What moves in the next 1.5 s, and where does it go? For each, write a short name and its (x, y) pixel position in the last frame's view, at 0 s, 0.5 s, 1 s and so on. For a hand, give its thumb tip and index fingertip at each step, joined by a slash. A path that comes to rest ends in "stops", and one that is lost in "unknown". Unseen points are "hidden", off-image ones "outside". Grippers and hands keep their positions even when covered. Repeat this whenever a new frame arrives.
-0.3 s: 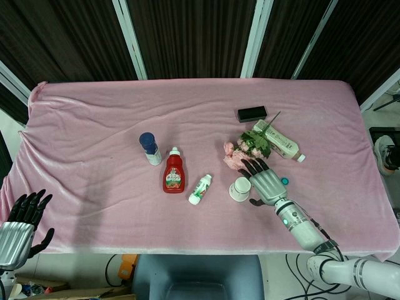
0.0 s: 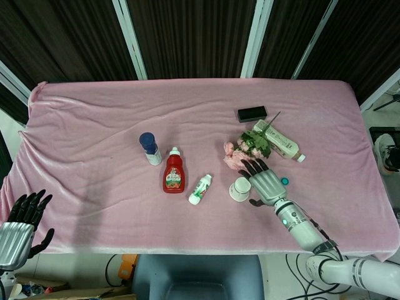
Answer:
white paper cup: (240, 189) (245, 188) (270, 183) (285, 180)
right robot hand: (251, 200)/(239, 171) (252, 196)/(245, 173) (276, 190)/(271, 170) (291, 189)/(286, 161)

